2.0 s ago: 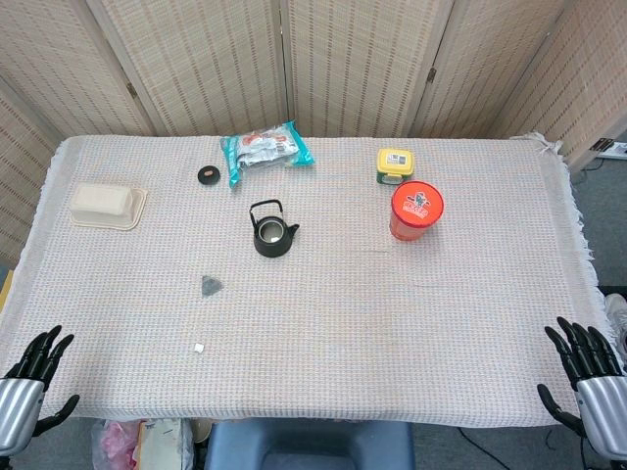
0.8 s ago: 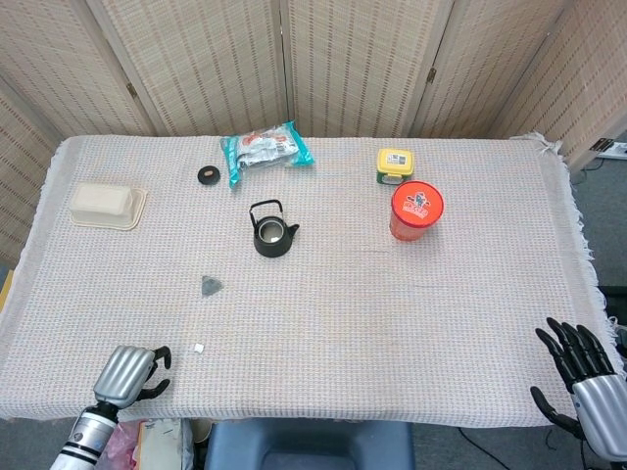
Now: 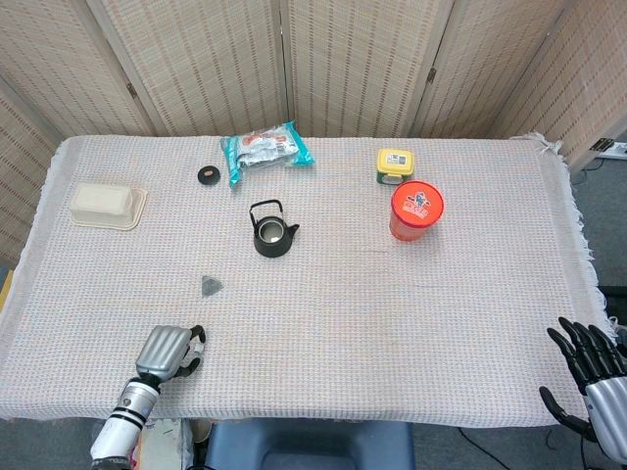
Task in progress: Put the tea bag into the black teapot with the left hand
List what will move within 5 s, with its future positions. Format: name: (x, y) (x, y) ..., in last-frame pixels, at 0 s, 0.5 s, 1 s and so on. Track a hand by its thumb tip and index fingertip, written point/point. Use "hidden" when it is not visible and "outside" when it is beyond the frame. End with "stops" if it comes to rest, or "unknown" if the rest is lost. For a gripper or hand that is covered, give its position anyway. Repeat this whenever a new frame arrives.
grey pyramid tea bag: (211, 286) (211, 286) (211, 286) (211, 286) (211, 289) (212, 304) (238, 270) (243, 284) (265, 226) (265, 274) (265, 233)
left robot hand: (198, 359)/(203, 342) (201, 355)/(204, 343) (202, 353)/(202, 343) (200, 349)/(199, 345) (199, 339)/(197, 335) (202, 300)/(200, 297) (226, 267)/(224, 263) (246, 241)/(245, 237) (256, 233)/(255, 229) (260, 220)/(260, 215) (265, 216)/(265, 212)
right robot hand: (542, 388)/(549, 329) (541, 388)/(548, 329) (541, 387)/(548, 328) (540, 386)/(548, 327) (539, 384)/(546, 325) (544, 381)/(552, 322) (549, 372)/(561, 313) (557, 360)/(574, 301) (566, 355)/(587, 297) (575, 351)/(599, 291) (577, 349)/(601, 290)

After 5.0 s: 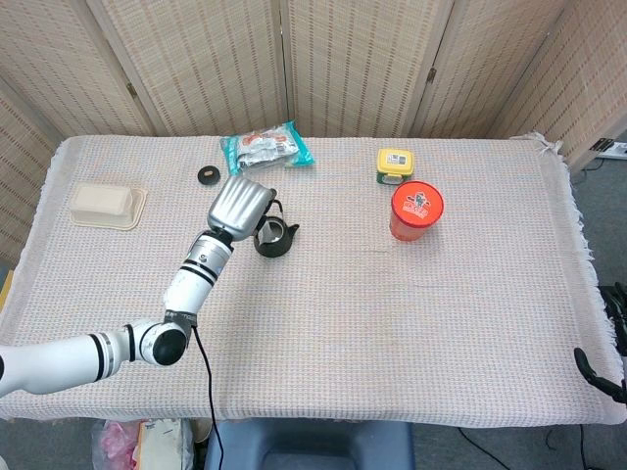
grey pyramid tea bag: (265, 233) (266, 254) (264, 242) (281, 234) (286, 233) (276, 231) (270, 230) stops
left robot hand: (265, 216)/(265, 212) (263, 216)/(263, 212) (265, 210)/(265, 206) (268, 209)/(268, 205) (265, 200)/(265, 196) (258, 197)/(257, 193) (253, 219)/(252, 215) (238, 276)/(253, 225) (226, 284)/(253, 249) (251, 266)/(269, 238) (256, 255)/(273, 232)
right robot hand: (577, 349)/(601, 290) (571, 347)/(595, 289) (569, 346)/(593, 288) (568, 344)/(590, 286) (567, 341)/(588, 284) (564, 340)/(584, 282) (559, 342)/(578, 284) (552, 351)/(566, 294) (548, 355)/(560, 298) (553, 353)/(568, 295) (554, 348)/(569, 291)

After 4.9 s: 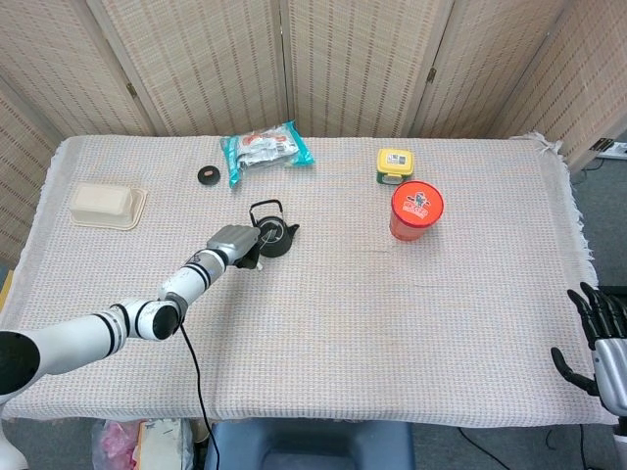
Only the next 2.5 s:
left robot hand: (257, 255)/(273, 232) (254, 256)/(271, 234) (260, 252)/(275, 231) (212, 260)/(236, 231) (110, 310)/(133, 266) (56, 346)/(72, 296)
right robot hand: (554, 349)/(569, 291) (554, 347)/(569, 289) (552, 347)/(567, 290) (549, 354)/(562, 296) (541, 363)/(551, 305) (534, 367)/(539, 309)

